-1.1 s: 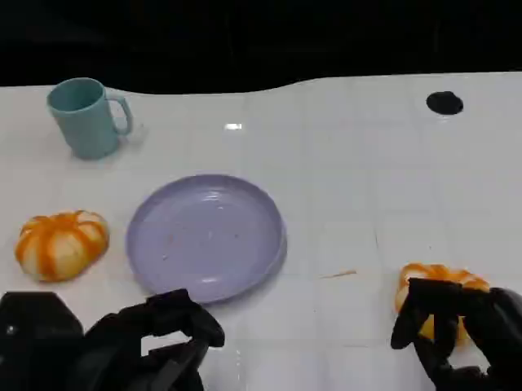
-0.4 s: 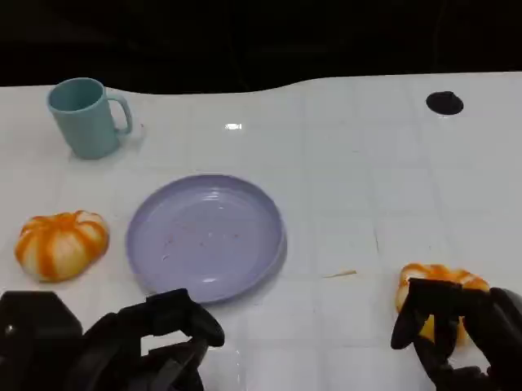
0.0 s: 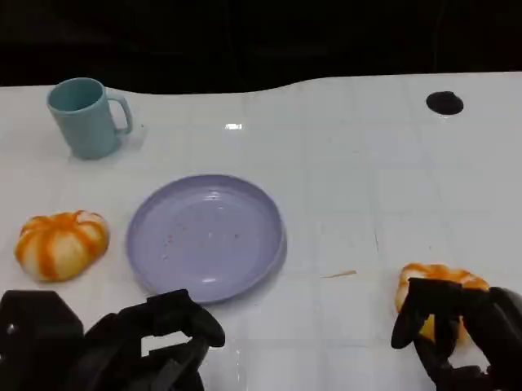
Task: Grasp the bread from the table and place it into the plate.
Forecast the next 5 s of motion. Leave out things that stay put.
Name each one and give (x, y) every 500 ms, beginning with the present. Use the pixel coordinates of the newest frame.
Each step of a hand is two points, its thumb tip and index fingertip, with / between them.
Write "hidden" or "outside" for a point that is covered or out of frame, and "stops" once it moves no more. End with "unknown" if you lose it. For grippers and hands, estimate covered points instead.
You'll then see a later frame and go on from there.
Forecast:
orange-striped bread bun: (442, 304) (442, 304) (442, 304) (442, 304) (440, 302) (438, 301) (427, 283) (426, 273) (420, 266) (393, 243) (347, 222)
left robot hand: (202, 340)/(219, 343) (202, 340)/(219, 343) (204, 340)/(221, 343) (205, 339)/(222, 342) (208, 338)/(225, 340) (210, 336)/(228, 338) (212, 337)/(230, 340) (213, 336)/(231, 339) (213, 337)/(231, 339) (214, 337)/(232, 340) (217, 338)/(235, 342)
right robot hand: (417, 338)/(396, 345) (412, 339)/(383, 320) (429, 347)/(391, 291) (446, 353)/(401, 267) (442, 346)/(401, 271) (439, 339)/(400, 275) (417, 309)/(391, 258) (406, 299)/(393, 253) (399, 297)/(389, 253) (375, 273)/(364, 229) (331, 254)/(316, 210)

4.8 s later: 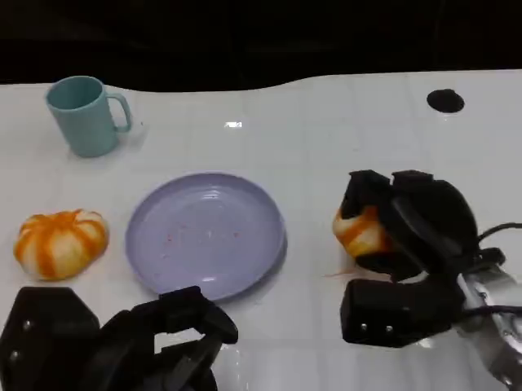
orange-striped bread bun: (373, 228) (310, 216) (255, 212) (221, 214) (199, 237) (190, 251) stops
left robot hand: (215, 337)/(233, 340) (218, 339)/(236, 344) (217, 347)/(235, 351) (219, 349)/(237, 354) (220, 349)/(238, 353) (217, 347)/(235, 351) (214, 344)/(232, 348) (213, 342)/(231, 346) (213, 341)/(230, 344) stops
right robot hand: (356, 260)/(343, 215) (296, 248)/(278, 204) (246, 246)/(223, 204) (219, 247)/(187, 201) (206, 248)/(171, 191) (219, 260)/(185, 196) (257, 287)/(216, 221) (304, 307)/(273, 267) (351, 326)/(329, 312) (389, 342)/(372, 345) (399, 344)/(384, 346)

